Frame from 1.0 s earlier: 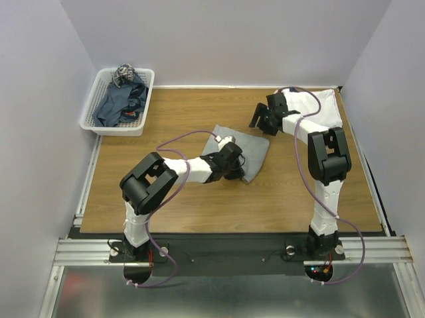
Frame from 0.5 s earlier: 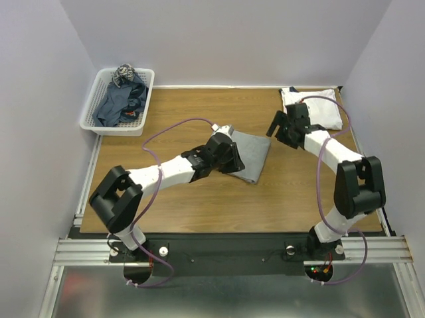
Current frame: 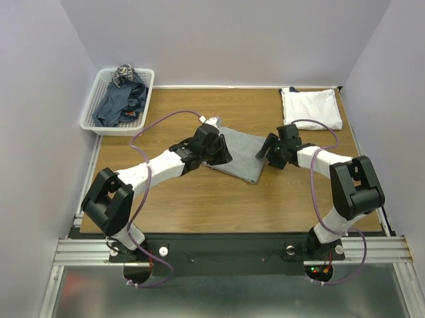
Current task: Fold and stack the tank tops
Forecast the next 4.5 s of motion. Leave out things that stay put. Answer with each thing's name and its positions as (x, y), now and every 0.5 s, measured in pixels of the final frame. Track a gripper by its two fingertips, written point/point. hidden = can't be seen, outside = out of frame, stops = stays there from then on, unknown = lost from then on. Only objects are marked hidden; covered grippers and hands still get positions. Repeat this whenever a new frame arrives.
folded grey tank top: (236, 152) (239, 148) (258, 129) (271, 112) (283, 100) (291, 99) (301, 102) (306, 105) (308, 108) (308, 109)
robot's left gripper: (227, 159)/(232, 158) (217, 151)/(222, 150) (210, 149)/(215, 148) (207, 149)/(212, 148) (206, 152)/(211, 151) (207, 152)/(211, 152) (206, 153)/(211, 152) (206, 154)/(211, 153) (206, 154)/(212, 153) (204, 150)/(211, 148)
robot's right gripper: (256, 156)/(268, 164) (261, 151)/(261, 151) (276, 115)/(276, 115) (288, 94)/(289, 93) (298, 80)/(298, 80) (307, 80)/(307, 80) (321, 87)/(321, 87) (328, 96)/(329, 96) (323, 99)/(343, 101) (297, 104)/(318, 111)

